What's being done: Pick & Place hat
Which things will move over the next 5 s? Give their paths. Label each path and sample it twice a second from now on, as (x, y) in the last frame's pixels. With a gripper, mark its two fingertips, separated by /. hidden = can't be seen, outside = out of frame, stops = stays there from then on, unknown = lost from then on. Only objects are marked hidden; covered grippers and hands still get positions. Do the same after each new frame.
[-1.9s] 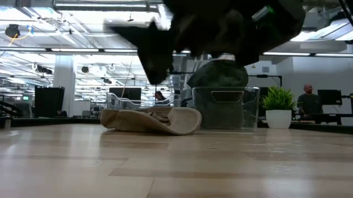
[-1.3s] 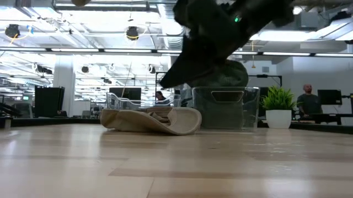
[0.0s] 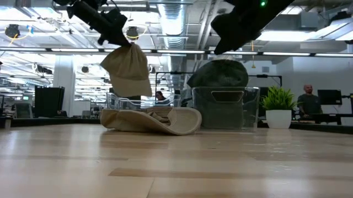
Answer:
tan baseball cap: (128, 69) (121, 70) (124, 65) (123, 72) (121, 78) (120, 80) (121, 83) (122, 86) (125, 91) stops
robot's left gripper: (130, 47)/(130, 47) (126, 49)/(126, 48) (127, 43)/(128, 43) (128, 49)/(129, 49) (126, 54)/(126, 54) (130, 55)/(130, 55) (128, 56)/(128, 56) (126, 57)/(128, 57) (126, 57)/(128, 57) (124, 36)/(125, 35) (115, 15)/(114, 13)
robot's right gripper: (215, 53)/(215, 53) (215, 61)/(215, 61) (216, 63)/(216, 63) (214, 62)/(214, 62) (215, 62)/(215, 62) (214, 63)/(214, 63) (211, 64)/(211, 64) (211, 64)/(211, 64) (210, 65)/(210, 65) (208, 62)/(208, 62) (204, 58)/(204, 58)

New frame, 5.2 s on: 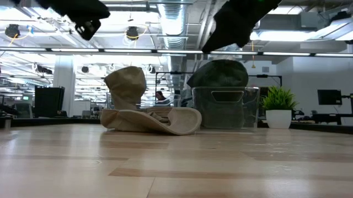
tan baseball cap: (151, 120) (151, 120) (151, 120) (151, 120) (151, 120) (150, 120) (162, 78) (173, 36) (174, 46) (141, 44) (148, 33)
robot's left gripper: (108, 16)/(107, 13) (87, 33)/(84, 29) (91, 53)/(89, 49) (61, 52)/(57, 48) (55, 53)/(51, 48) (55, 52)/(50, 47) (55, 52)/(50, 47) (55, 52)/(50, 47) (54, 52)/(50, 47) (52, 51)/(48, 46) (51, 50)/(46, 45)
robot's right gripper: (203, 52)/(203, 52) (207, 52)/(207, 52) (174, 95)/(174, 95) (152, 94)/(160, 93) (143, 125)/(155, 118) (150, 126)/(156, 124) (160, 96)/(161, 96) (193, 13)/(193, 13) (224, 45)/(224, 45) outside (193, 8)/(193, 8)

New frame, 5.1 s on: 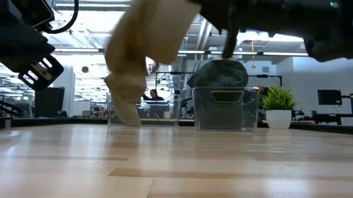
tan baseball cap: (149, 30) hidden hidden (233, 1) (235, 1) (238, 1) (242, 1) (239, 1) (236, 1) (233, 1) (232, 1)
robot's left gripper: (51, 50)/(46, 45) (47, 49)/(42, 43) (48, 42)/(43, 36) outside outside outside outside outside outside outside outside
robot's right gripper: (187, 3)/(187, 4) outside outside outside outside outside outside outside outside outside outside

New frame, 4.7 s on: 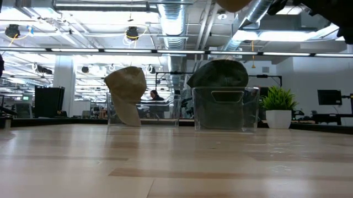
tan baseball cap: (233, 1) (232, 1) (230, 1) (228, 1) (226, 1) (223, 1) (220, 1) (214, 3) (208, 4) (202, 3) (196, 2)
robot's right gripper: outside outside outside outside outside outside outside outside outside outside/(245, 3) outside/(244, 8)

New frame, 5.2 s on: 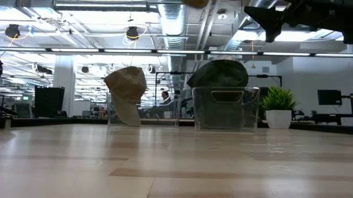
tan baseball cap: (194, 1) (162, 19) (141, 41) (143, 55) (143, 62) (143, 70) (141, 79) (139, 89) (139, 93) stops
robot's left gripper: outside outside (157, 15)/(157, 14) (158, 43)/(159, 43) (155, 46)/(155, 46) (156, 53)/(156, 53) (154, 53)/(155, 53) (150, 63)/(152, 63) (148, 67)/(150, 68) stops
robot's right gripper: outside/(244, 9) outside/(243, 13) outside/(243, 17) stops

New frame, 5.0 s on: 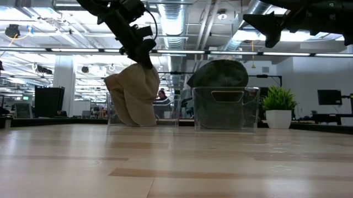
robot's left gripper: (147, 66)/(150, 67) (139, 60)/(143, 61) (149, 52)/(152, 51) (144, 21)/(143, 14) (103, 30)/(100, 22) (93, 43)/(89, 35) (94, 45)/(90, 38) (95, 53)/(91, 46) (96, 60)/(92, 54) stops
robot's right gripper: outside/(242, 17) outside/(242, 18) outside/(242, 18) outside/(246, 13) outside outside (306, 18)/(284, 33) (285, 44)/(273, 55) stops

